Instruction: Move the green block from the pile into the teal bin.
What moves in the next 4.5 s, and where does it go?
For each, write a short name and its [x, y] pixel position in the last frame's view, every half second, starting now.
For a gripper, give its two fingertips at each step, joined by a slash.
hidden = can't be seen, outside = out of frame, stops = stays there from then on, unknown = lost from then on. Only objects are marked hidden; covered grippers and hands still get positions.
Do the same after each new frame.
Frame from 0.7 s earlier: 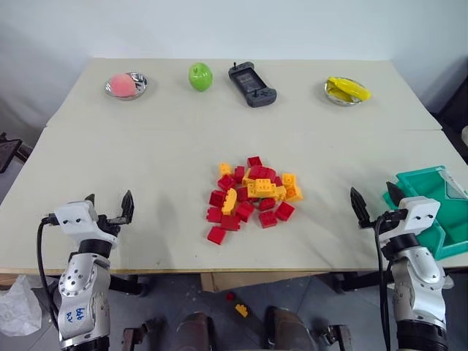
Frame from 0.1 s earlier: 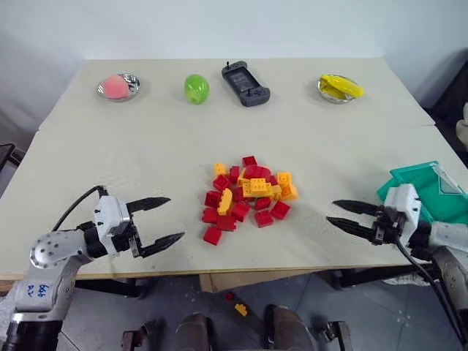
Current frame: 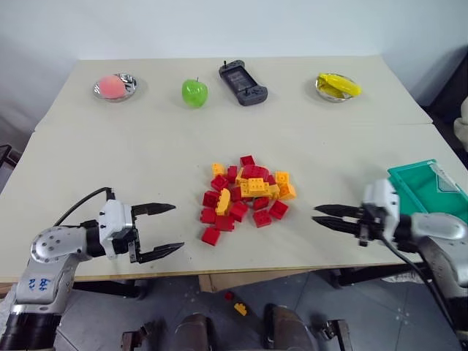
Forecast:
green block: hidden hidden [254, 190] [254, 191] [254, 191] [254, 192] [257, 192] [278, 196] [349, 205] [420, 214]
green apple: [195, 93] [171, 119] [148, 146] [129, 161] [111, 175] [97, 186] [98, 184] [97, 181] [99, 180] [101, 179]
long yellow block: [254, 187] [255, 171] [255, 154] [255, 154] [255, 154] [255, 154] [255, 154] [256, 154] stops
rounded red block: [254, 173] [252, 160] [250, 148] [250, 148] [250, 148] [250, 148] [251, 148] [252, 148] stops
square red block: [279, 210] [277, 209] [275, 209] [281, 208] [288, 207] [293, 206] [294, 206] [297, 206] stops
square red block: [260, 203] [258, 203] [257, 203] [263, 204] [271, 206] [276, 207] [277, 207] [281, 208] stops
left gripper: [176, 207]/[185, 243] [178, 199]/[190, 233] [181, 191]/[195, 222] [178, 190]/[193, 220] [178, 191]/[192, 222] [181, 197]/[195, 228] [183, 196]/[198, 228] [193, 191]/[207, 224] [210, 185]/[224, 218] [228, 179]/[241, 212]
right gripper: [312, 218]/[314, 208] [283, 197]/[284, 191] [254, 177]/[254, 174] [255, 192]/[257, 181] [254, 199]/[257, 177] [253, 204]/[256, 174] [251, 205]/[250, 182] [270, 202]/[267, 186] [340, 189]/[337, 178] [409, 176]/[408, 170]

